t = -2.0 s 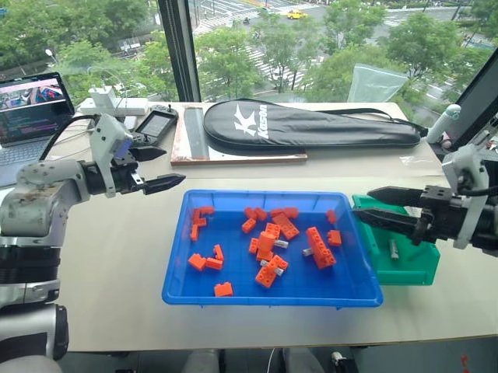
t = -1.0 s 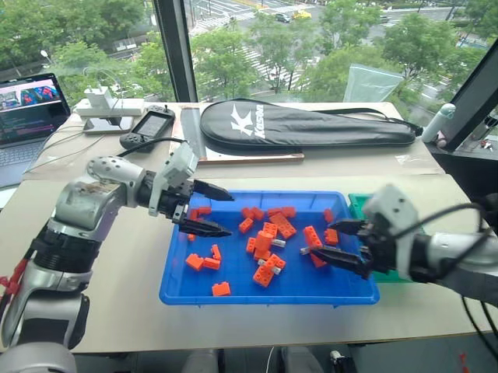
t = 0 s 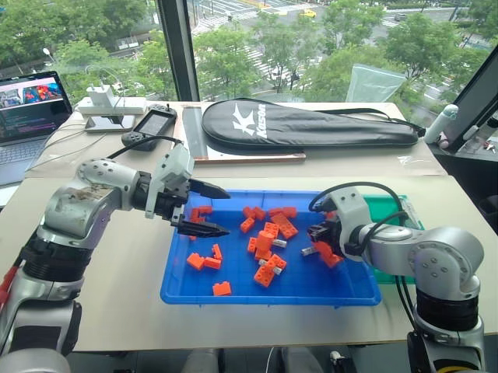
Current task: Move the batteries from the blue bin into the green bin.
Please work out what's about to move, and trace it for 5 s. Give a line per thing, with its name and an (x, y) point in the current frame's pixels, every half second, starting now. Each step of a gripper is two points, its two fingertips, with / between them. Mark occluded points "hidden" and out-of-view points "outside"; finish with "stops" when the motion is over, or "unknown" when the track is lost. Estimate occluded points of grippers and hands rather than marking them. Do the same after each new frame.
long orange brick: (325, 249) (321, 204) (302, 214) (289, 223) stops
white battery: (313, 250) (313, 250) (313, 250) (313, 250) (313, 250) (313, 250) (337, 242) (392, 200) (383, 235) (380, 227) hidden
left gripper: (231, 197)/(230, 232) (231, 194)/(232, 229) (231, 194)/(232, 228) (233, 193)/(234, 228) (241, 198)/(240, 235) (239, 204)/(238, 242) (233, 198)/(233, 234) (222, 185)/(223, 218) (223, 180)/(225, 214) (212, 183)/(215, 216) (210, 184)/(213, 217)
right gripper: (319, 226)/(307, 232) (317, 179)/(304, 183) (307, 189)/(290, 203) (307, 199)/(288, 224) (318, 236)/(307, 269) (314, 236)/(306, 266) (332, 238)/(329, 249) (387, 197)/(384, 204) (398, 215)/(387, 226) (316, 181)/(302, 214) (300, 206)/(287, 238)

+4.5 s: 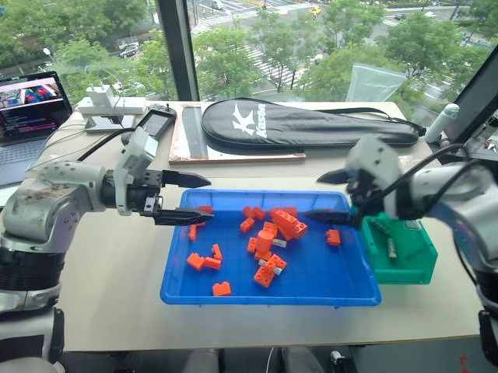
small orange brick: (270, 268) (270, 268) (270, 268) (276, 262) (295, 260) (313, 257) (313, 257) hidden hidden hidden hidden
square orange brick: (265, 277) (265, 277) (265, 277) (265, 278) (265, 279) (266, 280) (266, 280) (266, 280) (261, 282) (257, 284) (253, 286)
right gripper: (316, 181)/(302, 214) (300, 206)/(287, 238) (284, 232)/(273, 262) (279, 245)/(268, 267) (299, 239)/(287, 261) (307, 235)/(292, 263) (280, 249)/(275, 286) (269, 246)/(281, 282) (272, 249)/(279, 278) (275, 253)/(276, 275) (284, 253)/(282, 270)

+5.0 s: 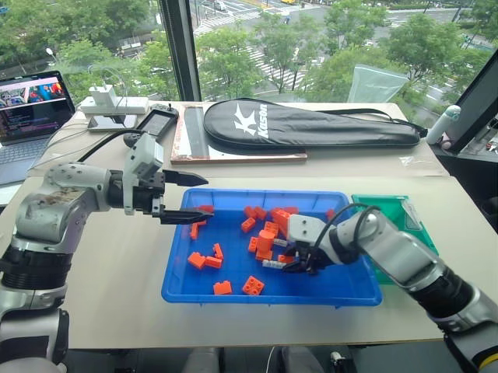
white battery: (275, 265) (282, 261) (289, 256) (289, 260) (289, 262) (303, 252) (360, 206) (365, 226) (369, 238) hidden hidden
small orange brick: (286, 259) (293, 254) (300, 249) stops
left gripper: (209, 183)/(215, 214) (212, 182)/(218, 214) (216, 181)/(221, 214) (216, 181)/(221, 214) (216, 182)/(221, 214) (219, 181)/(223, 214) (230, 178)/(232, 212) (231, 180)/(232, 214) (229, 183)/(232, 216) (222, 186)/(225, 221) (221, 184)/(224, 218)
right gripper: (284, 253)/(282, 270) (294, 255)/(291, 266) (303, 256)/(300, 262) (289, 247)/(289, 279) (283, 251)/(282, 282) (299, 248)/(297, 256) (356, 196)/(352, 207) (353, 185)/(343, 210) (317, 200)/(308, 235) (264, 225)/(258, 257) (265, 228)/(258, 249)

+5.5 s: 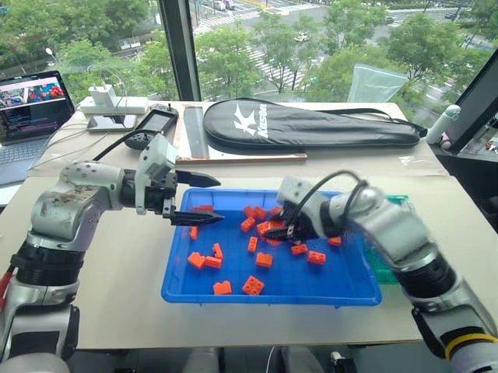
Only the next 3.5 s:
white battery: hidden (289, 239) (289, 239) (289, 239) (289, 239) (287, 236) (391, 202) (397, 223)
rounded orange brick: (275, 232) (333, 236) (328, 248) (324, 258) stops
left gripper: (222, 184)/(225, 218) (233, 180)/(235, 215) (230, 182)/(233, 216) (226, 183)/(230, 217) (226, 183)/(229, 216) (226, 183)/(229, 216) (234, 181)/(237, 214) (245, 166)/(251, 200)
right gripper: (271, 218)/(261, 235) (328, 221)/(319, 239) (305, 227)/(293, 250) (290, 230)/(275, 253) (290, 233)/(276, 250) (283, 231)/(279, 238) (388, 197)/(383, 204) (397, 216)/(387, 223)

